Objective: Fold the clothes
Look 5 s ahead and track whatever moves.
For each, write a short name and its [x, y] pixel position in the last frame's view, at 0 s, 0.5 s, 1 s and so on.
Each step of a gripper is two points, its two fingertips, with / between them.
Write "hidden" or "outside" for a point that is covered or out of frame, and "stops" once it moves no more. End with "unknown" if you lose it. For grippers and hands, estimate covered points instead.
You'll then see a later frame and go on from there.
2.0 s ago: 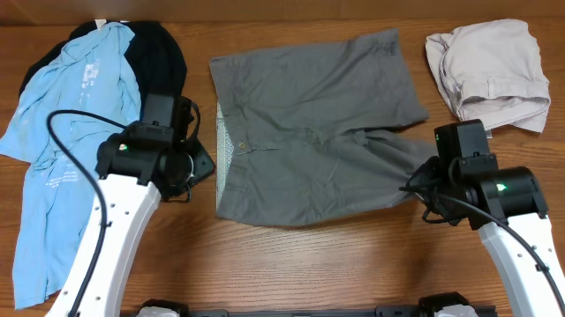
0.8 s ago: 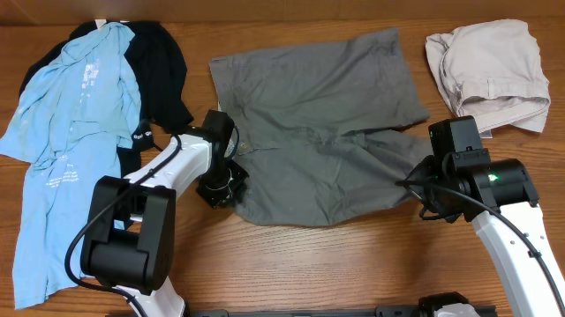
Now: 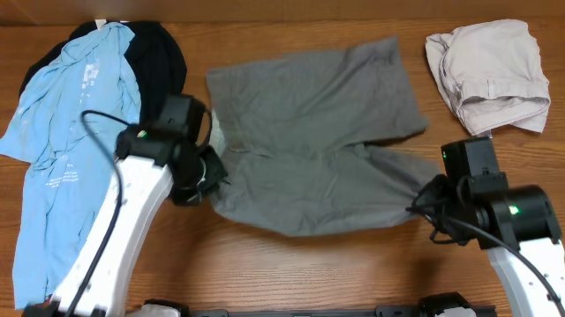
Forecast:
gray shorts: [314, 143] [305, 155] [299, 144] [296, 137] stops
robot's left gripper: [213, 188]/[213, 188] [196, 197]/[196, 196] [190, 138]/[190, 138] [179, 128]/[200, 107] [184, 106]/[206, 94] [215, 145]/[215, 145] [226, 145]/[226, 145] [230, 121]/[230, 121] [226, 98]/[227, 97] [205, 138]/[225, 133] [168, 137]/[199, 132]
robot's right gripper: [430, 210]/[430, 210] [432, 189]/[432, 189] [388, 105]/[388, 105] [356, 89]/[385, 100] [352, 108]/[376, 109] [329, 136]/[329, 136] [326, 137]/[326, 137] [321, 118]/[321, 118] [327, 99]/[333, 98] [352, 114]/[380, 117] [350, 136]/[379, 138]

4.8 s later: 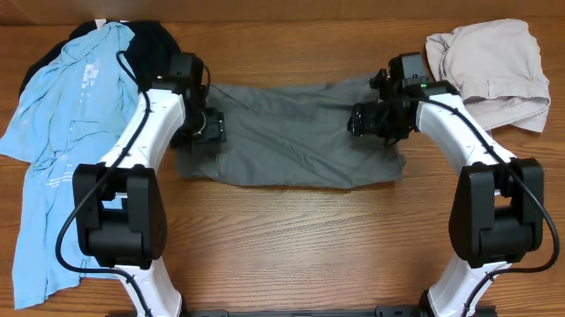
gray shorts: [293, 135] [291, 135] [294, 134] [298, 133] [320, 137] [313, 144] [295, 136] [278, 128] [315, 133] [320, 137] [320, 137]
robot's left gripper: [190, 141]/[219, 137] [166, 136]/[194, 132] [175, 137]/[203, 134] [203, 125]/[225, 123] [248, 126]/[248, 125] [225, 140]/[226, 140] [204, 110]/[205, 109] [218, 96]/[218, 96] [315, 104]/[316, 104] [313, 116]/[353, 113] [281, 93]/[324, 86]
robot's right gripper: [349, 128]/[378, 130] [350, 135]/[379, 138] [350, 135]/[379, 137] [350, 135]/[380, 137] [355, 135]/[375, 137] [353, 106]/[383, 111] [365, 115]/[365, 115] [352, 142]/[352, 142] [352, 142]/[352, 142] [369, 118]/[375, 122] [379, 101]/[402, 112]

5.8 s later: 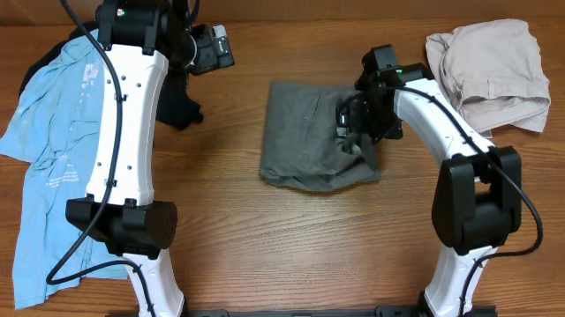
gray shorts: [320, 137] [320, 137] [319, 137] [316, 130] [349, 92] [401, 62] [450, 55] [490, 52] [493, 65] stops
robot's left gripper: [179, 74]/[226, 58] [178, 74]/[225, 59] [178, 76]/[225, 61] [178, 76]/[225, 61] [178, 74]/[225, 59] [176, 73]/[223, 58] [174, 73]/[221, 58] [174, 69]/[221, 54] [174, 65]/[221, 50] [174, 62]/[221, 47] [175, 56]/[221, 41]
robot's right gripper: [340, 132]/[378, 135] [343, 131]/[380, 135] [339, 133]/[355, 137] [343, 133]/[344, 133] [374, 61]/[375, 62] [445, 13]/[446, 14] outside [510, 25]/[510, 26] [516, 59]/[529, 93] [533, 15]/outside [501, 41]/[541, 54]

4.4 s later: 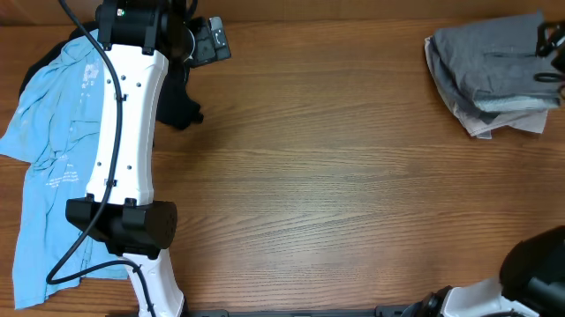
robot's right gripper: [541, 24]/outside [509, 25]/[552, 38] [486, 67]/[522, 80] [522, 31]/outside outside [394, 35]/[444, 28] [370, 84]/[415, 76] [380, 44]/[431, 30] [405, 149]/[453, 142] [411, 176]/[456, 174] [412, 178]/[458, 177]

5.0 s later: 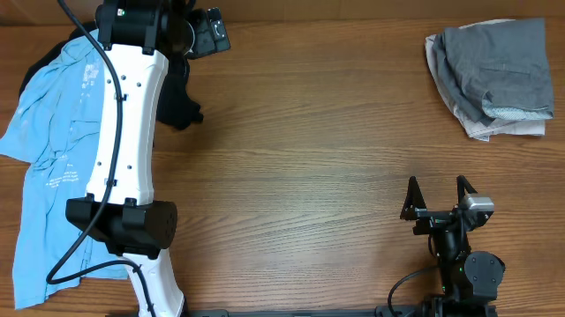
robot's left gripper: [173, 53]/[220, 38] [173, 53]/[220, 38] [170, 49]/[217, 34] [157, 46]/[212, 50] [146, 139]/[199, 146] [142, 170]/[195, 175] [140, 173]/[193, 176] [147, 178]/[197, 182] [151, 184]/[199, 187] stops

